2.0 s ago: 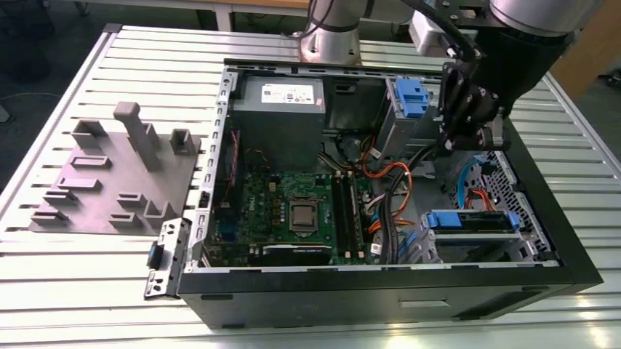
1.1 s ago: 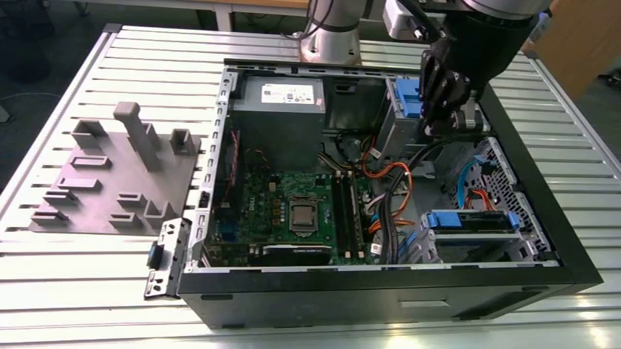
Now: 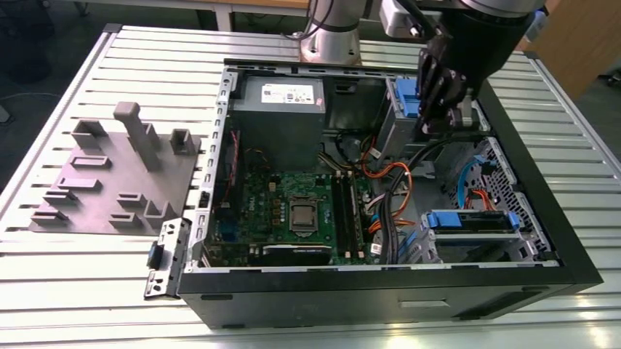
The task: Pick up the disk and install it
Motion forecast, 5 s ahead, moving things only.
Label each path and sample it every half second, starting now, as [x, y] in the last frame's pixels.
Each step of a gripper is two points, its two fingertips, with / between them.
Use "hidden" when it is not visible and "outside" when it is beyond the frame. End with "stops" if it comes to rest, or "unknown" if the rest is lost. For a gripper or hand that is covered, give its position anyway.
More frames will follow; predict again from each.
gripper: [420, 138]/[420, 139] [420, 139]/[420, 139] [420, 140]/[420, 140] [420, 140]/[420, 141] [420, 140]/[420, 141] [424, 140]/[424, 141] [426, 140]/[426, 141] [426, 140]/[427, 141] [427, 140]/[427, 141] [432, 141]/[432, 141] [434, 141]/[434, 141]

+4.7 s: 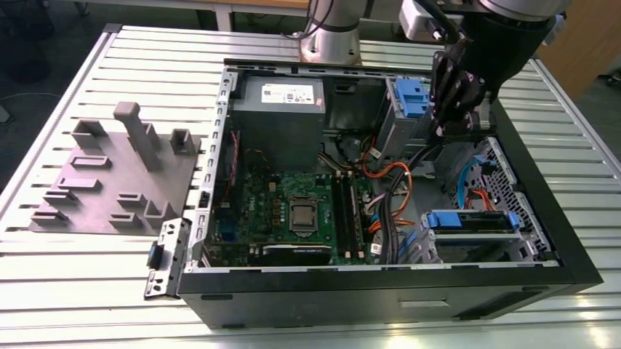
gripper: [433, 141]/[433, 141] [435, 138]/[436, 138] [439, 132]/[439, 133] [439, 133]/[439, 133] [439, 133]/[439, 133] [441, 133]/[441, 133] [444, 133]/[444, 133] [446, 128]/[446, 129] [447, 131]/[447, 131] [450, 136]/[450, 136] [455, 139]/[455, 139]

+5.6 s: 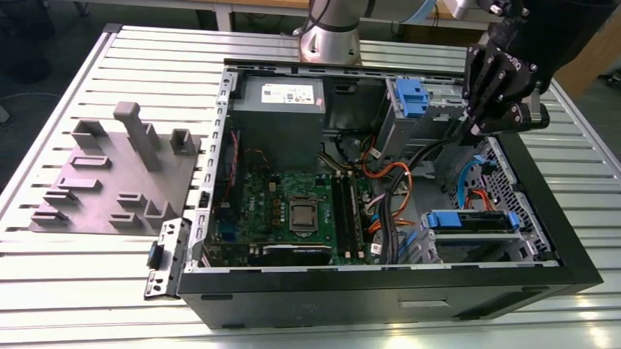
gripper: [466, 141]/[466, 142] [466, 141]/[466, 142] [466, 141]/[466, 142] [466, 142]/[466, 142] [469, 147]/[470, 147] [479, 152]/[479, 153] [481, 157]/[482, 157] [484, 157]/[484, 158] [483, 156]/[489, 165] [480, 158]/[488, 170] [479, 159]/[487, 172]

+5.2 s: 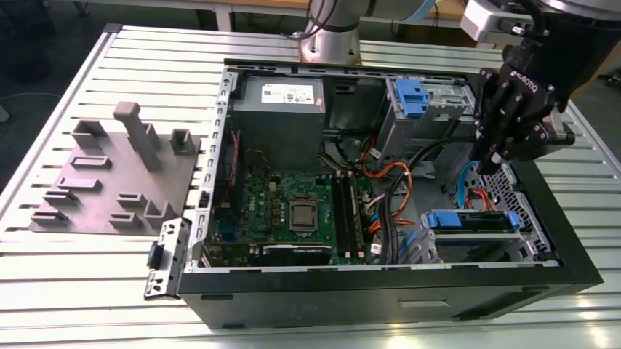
gripper: [479, 160]/[487, 172] [479, 160]/[487, 173] [481, 165]/[484, 169] [481, 168]/[483, 171] [479, 172]/[481, 176] [476, 173]/[478, 177] [478, 177]/[480, 181] [478, 181]/[480, 185] [476, 184]/[478, 189] [477, 191]/[479, 195] [477, 197]/[479, 202]

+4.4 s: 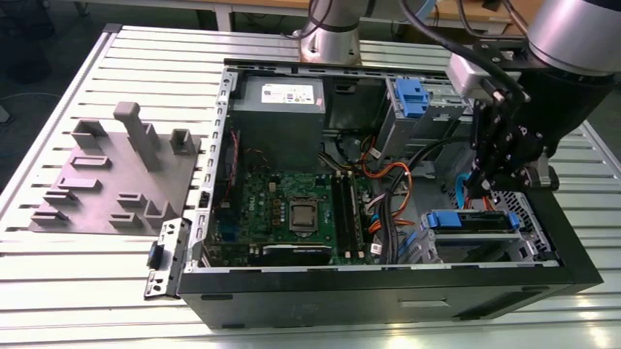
gripper: [476, 189]/[478, 193] [477, 196]/[479, 200] [477, 201]/[479, 205] [477, 204]/[479, 209] [477, 206]/[479, 211] [476, 207]/[478, 211] [476, 208]/[478, 212] [475, 210]/[476, 214] [474, 211]/[476, 215] [474, 211]/[476, 216] [478, 203]/[482, 213]

